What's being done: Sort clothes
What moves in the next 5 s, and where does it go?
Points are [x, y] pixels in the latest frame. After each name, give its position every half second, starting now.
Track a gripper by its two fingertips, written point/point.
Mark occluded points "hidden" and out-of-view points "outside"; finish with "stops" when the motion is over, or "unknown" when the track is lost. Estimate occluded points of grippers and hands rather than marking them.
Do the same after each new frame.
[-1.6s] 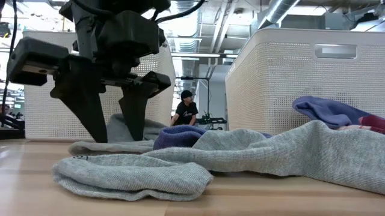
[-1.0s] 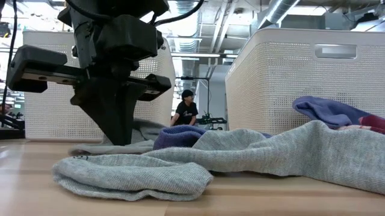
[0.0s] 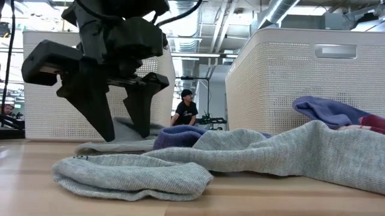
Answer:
light gray sock: [125, 138] [131, 139] [138, 133] [149, 102] [143, 60] [136, 57] [140, 41] [138, 31] [161, 33] [199, 31] [226, 27]
robot's left gripper: [142, 136]/[108, 140] [124, 176]/[101, 181] [126, 160]/[125, 160] [146, 85]/[146, 85] outside outside outside outside outside outside [122, 15]/[99, 11]

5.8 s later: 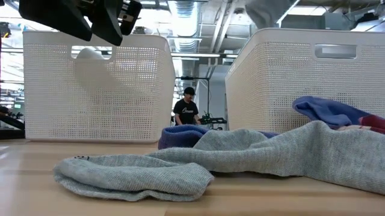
robot's left gripper: [116, 42]/[89, 38] [116, 41]/[89, 37] [114, 40]/[85, 35] [114, 40]/[85, 35] [114, 39]/[86, 34] [118, 34]/[89, 28] [118, 34]/[89, 28] [119, 31]/[92, 24] [124, 23]/[97, 15] [127, 19]/[100, 9] [129, 15]/[102, 5]
robot's right gripper: outside [274, 22]/[274, 22] [272, 54]/[272, 54] [270, 75]/[270, 75] [276, 100]/[276, 100] [281, 110]/[282, 110] [276, 106]/[279, 105] [265, 72]/[269, 72] [268, 34]/[270, 38] outside outside

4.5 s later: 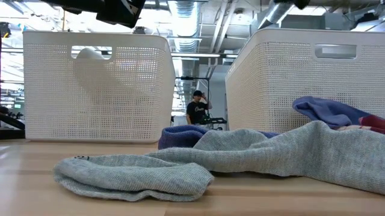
purple sock: [212, 139] [212, 139] [212, 139] [212, 139] [212, 139] [212, 139] [212, 139] [211, 139] [209, 138] [208, 135] [210, 121]
ribbed heather gray sock: [238, 160] [238, 160] [238, 160] [238, 160] [238, 160] [238, 160] [238, 160] [235, 161] [229, 163] [224, 165] [223, 165]
robot's left gripper: [127, 19]/[100, 9] [129, 15]/[102, 5] [129, 15]/[102, 6] [129, 16]/[102, 7] [129, 18]/[102, 10] [134, 92]/[105, 95] [150, 73]/[122, 73] [160, 58]/[134, 55] [167, 104]/[142, 108] [175, 101]/[154, 105] [185, 99]/[173, 104]
robot's right gripper: outside outside outside [275, 78]/[259, 84] [246, 121]/[238, 118] [241, 118]/[235, 116] [252, 130]/[245, 126] [252, 130]/[246, 127] [247, 157]/[243, 151] [237, 132]/[237, 132] [228, 110]/[227, 110]

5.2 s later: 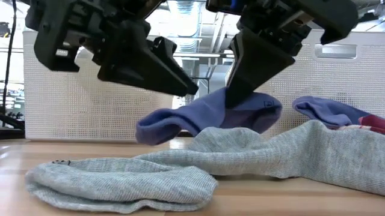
purple sock: [211, 116] [207, 113] [204, 106] [201, 100] [208, 83] [212, 55] [205, 21] [207, 7] [218, 1] [241, 1] [261, 4]
robot's left gripper: [193, 89]/[183, 91] [204, 78]/[200, 78] [205, 77]/[201, 75] [193, 98]/[190, 100] [193, 96]/[193, 96] [204, 60]/[204, 60] [201, 6]/[201, 6] [200, 3]/[199, 3] outside [143, 32]/[126, 33] [131, 31]/[106, 28]
robot's right gripper: [224, 104]/[224, 104] [219, 100]/[218, 100] [205, 79]/[205, 79] [198, 71]/[198, 70] [216, 67]/[215, 67] [240, 37]/[230, 44] [214, 11]/[212, 15] outside outside outside [261, 8]/[261, 8]

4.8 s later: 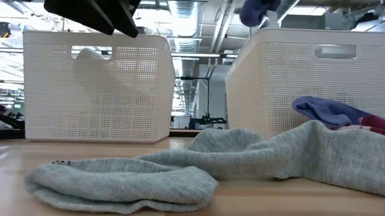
robot's left gripper: [134, 35]/[112, 33] [128, 26]/[101, 21] [125, 19]/[95, 11] [127, 15]/[97, 7] [129, 38]/[98, 32] [130, 35]/[100, 29] [127, 25]/[93, 14] outside [143, 55]/[101, 47] [151, 74]/[110, 69] [152, 74]/[112, 70]
robot's right gripper: outside [267, 36]/[267, 36] [268, 76]/[268, 76] [276, 93]/[277, 93] [277, 99]/[279, 100] [268, 82]/[274, 85] [256, 39]/[262, 45] outside/[265, 3] outside outside [325, 37]/[282, 69]

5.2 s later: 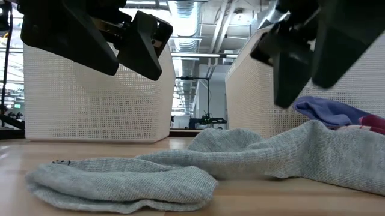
ribbed heather gray sock: [223, 165] [223, 165] [223, 165] [225, 166] [228, 137] [261, 9] [284, 2] [308, 19] hidden hidden hidden
robot's left gripper: [152, 74]/[112, 70] [152, 74]/[112, 71] [152, 74]/[112, 71] [153, 74]/[112, 70] [153, 73]/[112, 71] [152, 75]/[111, 73] [152, 75]/[111, 73] [153, 73]/[112, 71] [153, 73]/[112, 71] [159, 76]/[122, 74] [160, 77]/[124, 75]
robot's right gripper: [318, 84]/[279, 102] [304, 103]/[269, 115] [314, 133]/[283, 136] [309, 169]/[292, 165] [270, 81]/[269, 81] outside outside outside [286, 49]/[286, 49] [284, 89]/[284, 89] [287, 110]/[289, 110]

